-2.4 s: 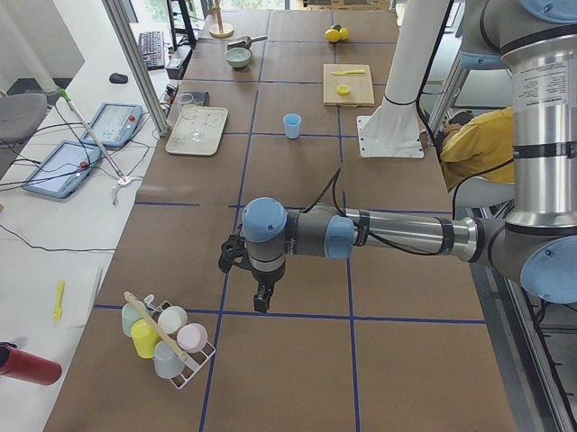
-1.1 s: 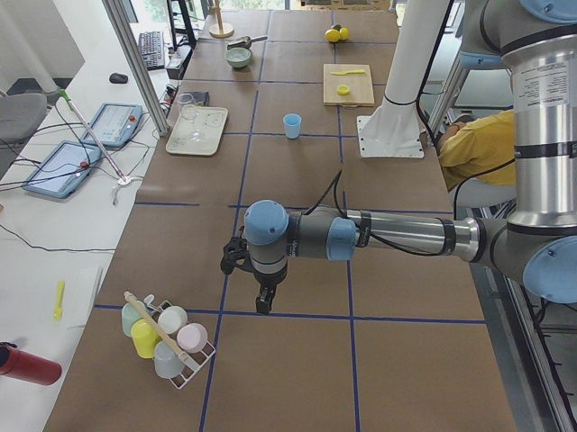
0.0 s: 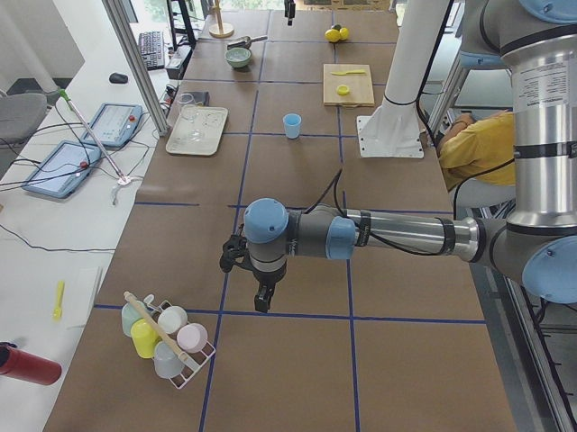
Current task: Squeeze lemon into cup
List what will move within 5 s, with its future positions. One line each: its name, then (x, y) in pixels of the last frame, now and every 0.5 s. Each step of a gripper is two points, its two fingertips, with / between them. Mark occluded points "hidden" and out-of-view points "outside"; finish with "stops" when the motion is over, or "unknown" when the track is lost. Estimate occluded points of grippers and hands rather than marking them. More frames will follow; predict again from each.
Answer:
yellow lemon slice: (343, 90) (343, 90) (343, 90) (343, 90) (343, 90) (343, 90) (343, 90) (343, 90) (341, 92) (338, 99) (334, 106)
robot's right gripper: (289, 27)/(286, 19) (303, 54)/(300, 45) (323, 80)/(321, 70) (336, 91)/(334, 79) (341, 93)/(338, 82) (342, 96)/(340, 84) (342, 96)/(340, 85) (341, 96)/(340, 89) (340, 92)/(339, 86) (337, 91)/(336, 85) (333, 93)/(333, 92)

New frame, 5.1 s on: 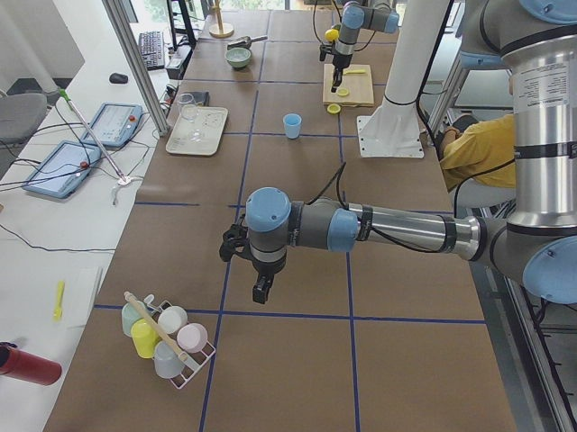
yellow lemon slice: (335, 85) (320, 90) (305, 95) (298, 100) (293, 104) (291, 122) hidden hidden hidden hidden hidden
robot's left gripper: (264, 298)/(275, 268) (264, 298)/(275, 268) (265, 299)/(276, 268) (265, 299)/(276, 269) (265, 299)/(276, 269) (266, 300)/(277, 270) (266, 300)/(277, 269) (262, 297)/(274, 267) (253, 289)/(267, 260) (253, 290)/(268, 261) (248, 273)/(263, 246)
robot's right gripper: (332, 92)/(332, 92) (318, 92)/(318, 92) (302, 101)/(302, 100) (295, 107)/(295, 106) (288, 111)/(288, 110) (287, 115)/(289, 105) (288, 112)/(290, 99) (278, 84)/(277, 72) (265, 44)/(262, 34) (279, 19)/(278, 8) (295, 2)/outside

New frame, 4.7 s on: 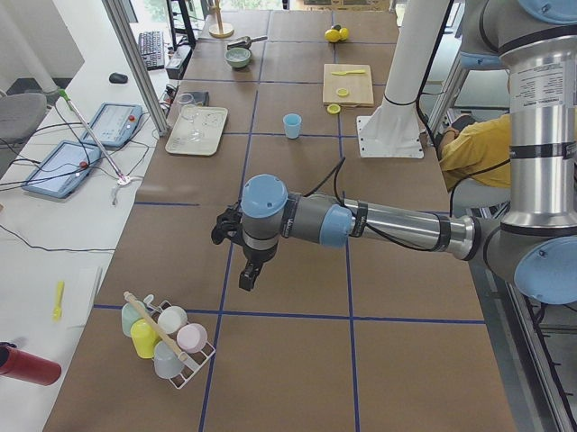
steel muddler with black tip: hidden hidden (278, 223) (278, 223) (278, 223) (278, 223) (278, 223) (277, 220) (271, 202) (266, 185) (261, 166)
robot's left gripper: (250, 285)/(265, 257) (249, 264)/(263, 238) (233, 227)/(252, 206) (223, 206)/(243, 186) (246, 211)/(257, 190) (259, 223)/(264, 204) (259, 227)/(263, 212) (257, 229)/(261, 216) (260, 228)/(263, 218) (260, 223)/(262, 217) (244, 165)/(248, 160)
robot's right gripper: (285, 9)/outside (298, 2)/outside stops

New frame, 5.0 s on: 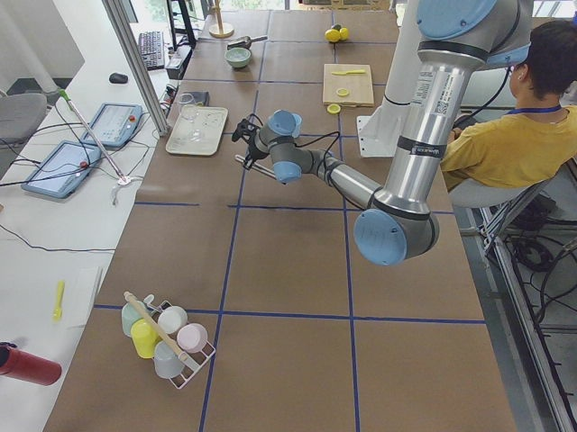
steel muddler with black tip: (261, 168) (269, 133) (278, 99) (279, 99) (280, 97) (280, 91) (280, 85) (280, 87) (276, 122) (273, 158) (274, 192)
robot's left gripper: (245, 169)/(248, 163) (251, 122)/(255, 117) (264, 89)/(269, 84) (266, 90)/(270, 86) (269, 93)/(273, 89) (269, 102)/(273, 98) (270, 83)/(275, 80) (267, 70)/(272, 67) (255, 101)/(259, 98) (253, 149)/(258, 146) (256, 194)/(259, 190)

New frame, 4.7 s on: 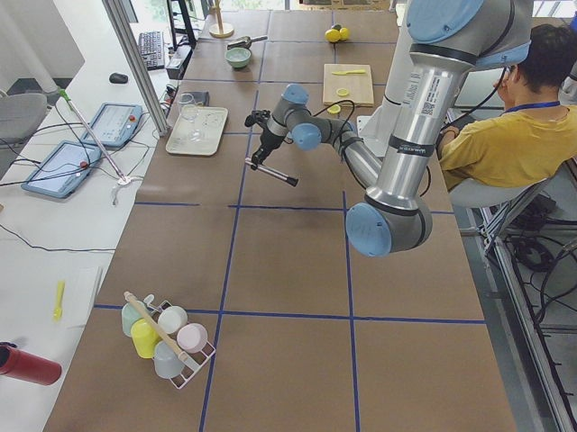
steel muddler with black tip: (271, 172) (275, 204) (276, 218) (276, 229) (276, 235) (276, 236) (276, 236) (276, 236) hidden hidden hidden
robot's left gripper: (253, 169)/(257, 166) (257, 207)/(260, 203) (259, 222)/(261, 218) (257, 225)/(261, 217) (229, 217)/(244, 203) (215, 232)/(232, 212) (233, 276)/(246, 249) (257, 298)/(269, 267) (258, 297)/(271, 267) (255, 307)/(269, 277) (256, 310)/(270, 280)

